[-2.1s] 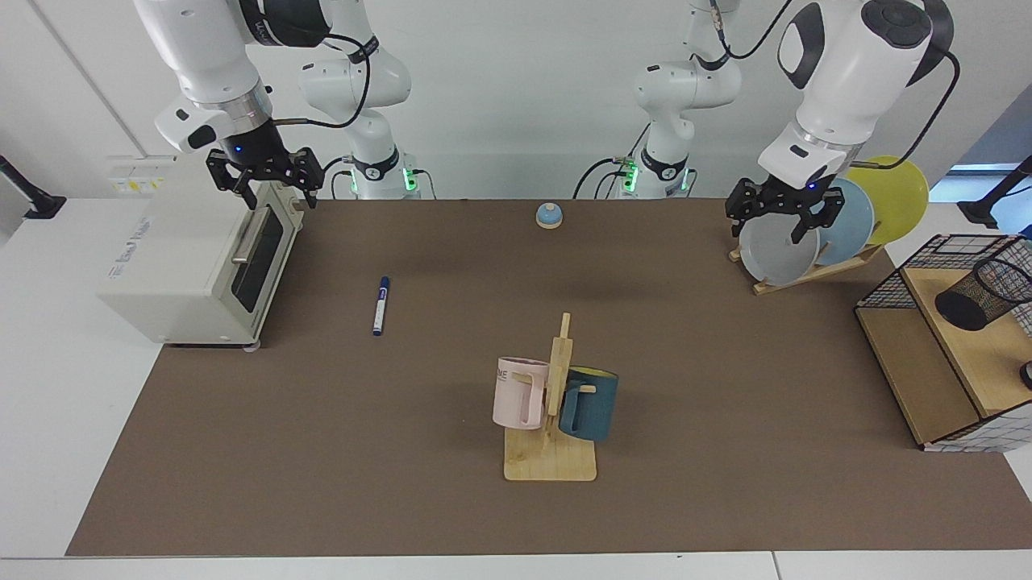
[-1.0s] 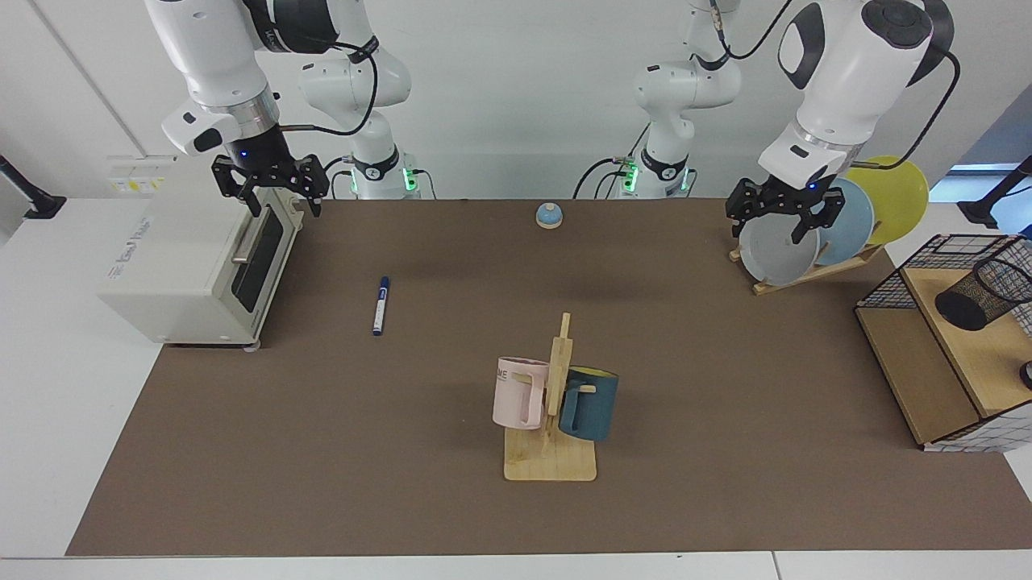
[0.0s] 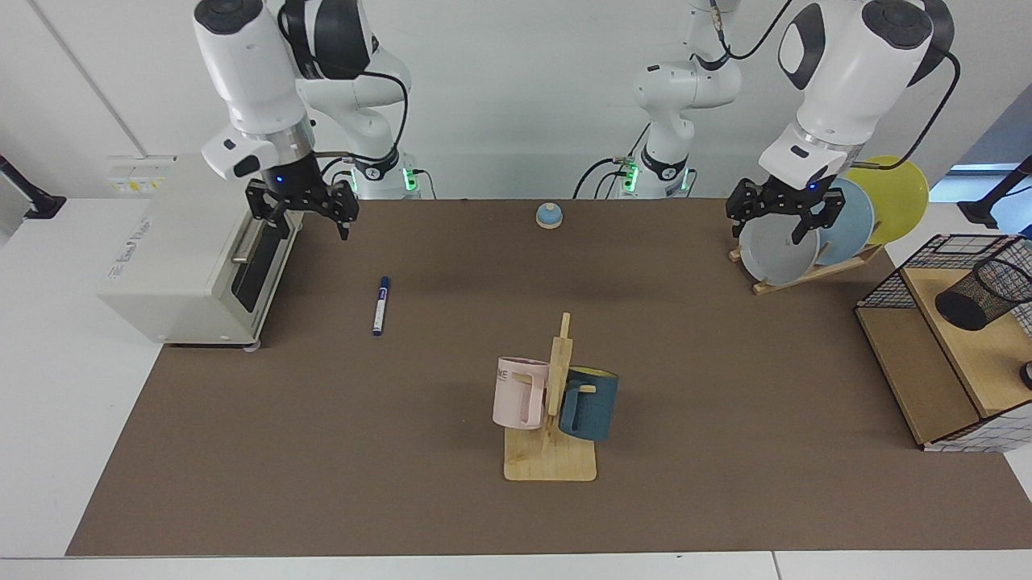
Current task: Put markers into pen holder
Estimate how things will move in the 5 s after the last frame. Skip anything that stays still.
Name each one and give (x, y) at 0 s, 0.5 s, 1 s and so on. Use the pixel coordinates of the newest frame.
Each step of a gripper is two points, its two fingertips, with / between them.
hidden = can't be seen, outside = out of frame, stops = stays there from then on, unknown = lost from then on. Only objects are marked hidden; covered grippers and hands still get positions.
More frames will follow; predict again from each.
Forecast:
white marker with blue cap: (381, 306) (381, 306) (381, 306) (381, 306) (381, 306) (381, 306) (382, 306) (439, 289) (529, 250) (562, 243) (601, 238)
robot's left gripper: (737, 235)/(793, 240) (737, 235)/(793, 240) (737, 236)/(793, 241) (737, 236)/(793, 242) (737, 236)/(793, 242) (737, 236)/(793, 242) (737, 236)/(793, 242) (735, 235)/(792, 248) (720, 235)/(768, 265) (678, 237)/(703, 277) (660, 216)/(672, 258)
robot's right gripper: (288, 235)/(343, 236) (337, 298)/(387, 298) (346, 313)/(390, 313) (352, 328)/(394, 327) (359, 330)/(394, 329) (373, 331)/(381, 331) (375, 332)/(383, 332) (418, 319)/(425, 322) (505, 284)/(511, 287) (541, 274)/(546, 278) (575, 263)/(578, 268)

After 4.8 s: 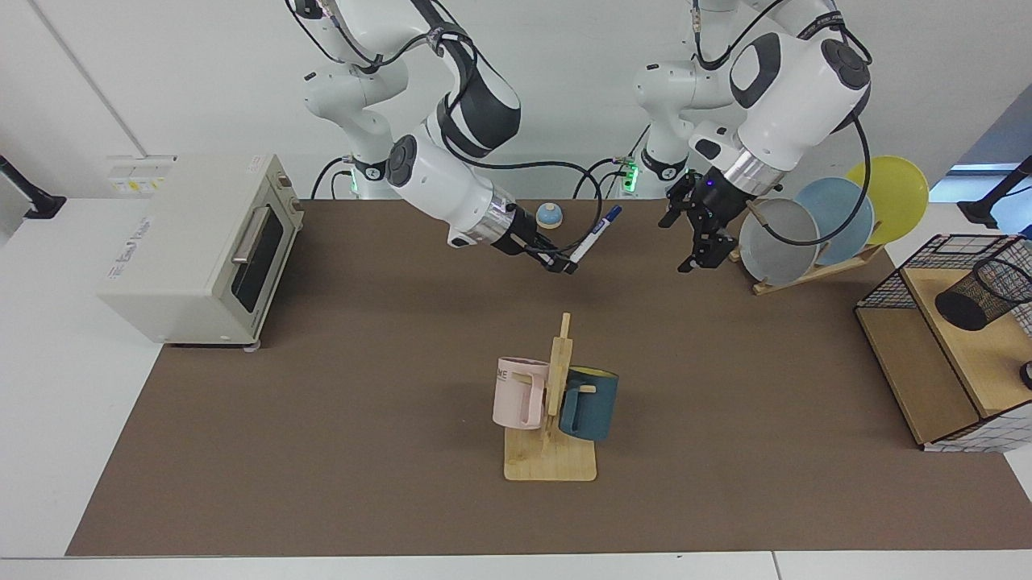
white marker with blue cap: (593, 235) (610, 241) (635, 240) (637, 240) (636, 239) (635, 237) (637, 234) (656, 235) (737, 241) (824, 244) (905, 244)
robot's left gripper: (663, 229)/(682, 271) (663, 172)/(676, 211) (644, 157)/(664, 189) (648, 175)/(666, 207) (641, 198)/(658, 231) (646, 216)/(653, 230) (651, 218)/(655, 224) (675, 218)/(679, 224) (755, 222)/(761, 229) (850, 221)/(856, 228) (936, 220)/(942, 227)
robot's right gripper: (569, 264)/(573, 269) (583, 264)/(585, 270) (606, 263)/(608, 269) (607, 262)/(610, 268) (609, 260)/(611, 266) (610, 256)/(613, 262) (612, 253)/(615, 259) (604, 243)/(616, 268) (549, 263)/(576, 287) (428, 282)/(471, 294) (302, 274)/(357, 273)

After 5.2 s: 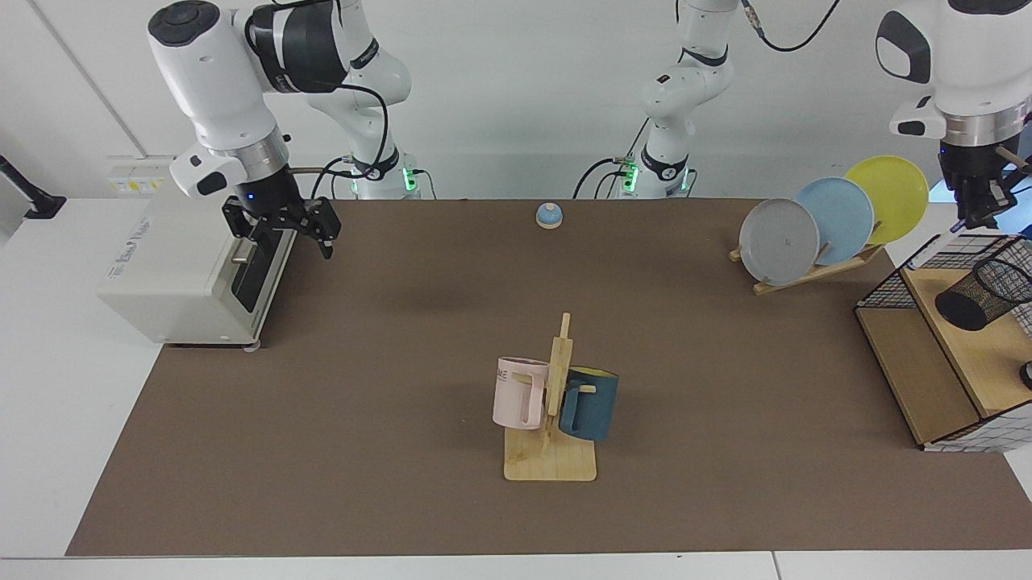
white marker with blue cap: (940, 243) (1010, 235) (1021, 245) (1030, 265) (1026, 273) (1009, 292) (1009, 292) (1005, 292) stops
robot's left gripper: (973, 218)/(980, 225) outside outside outside outside outside (951, 235)/(978, 276) (835, 244)/(879, 278) (738, 248)/(790, 265) (727, 240)/(781, 252) (707, 209)/(761, 218)
robot's right gripper: (272, 254)/(327, 255) (259, 218)/(315, 219) (249, 218)/(305, 220) stops

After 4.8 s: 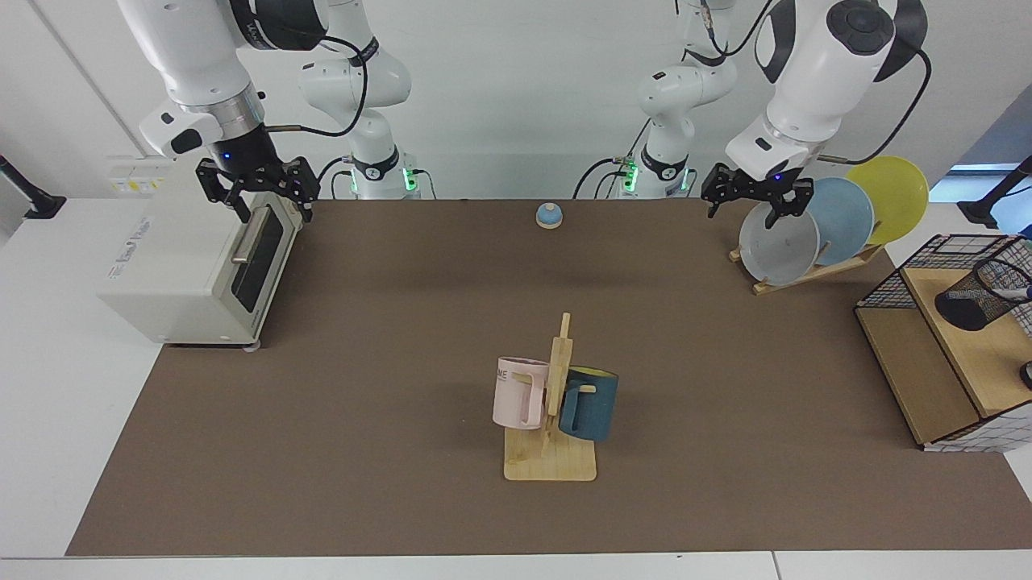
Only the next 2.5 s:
robot's left gripper: (712, 216)/(766, 226) (709, 209)/(764, 217) (734, 214)/(790, 220) (746, 224)/(801, 230) (743, 234)/(799, 240) (742, 236)/(798, 245)

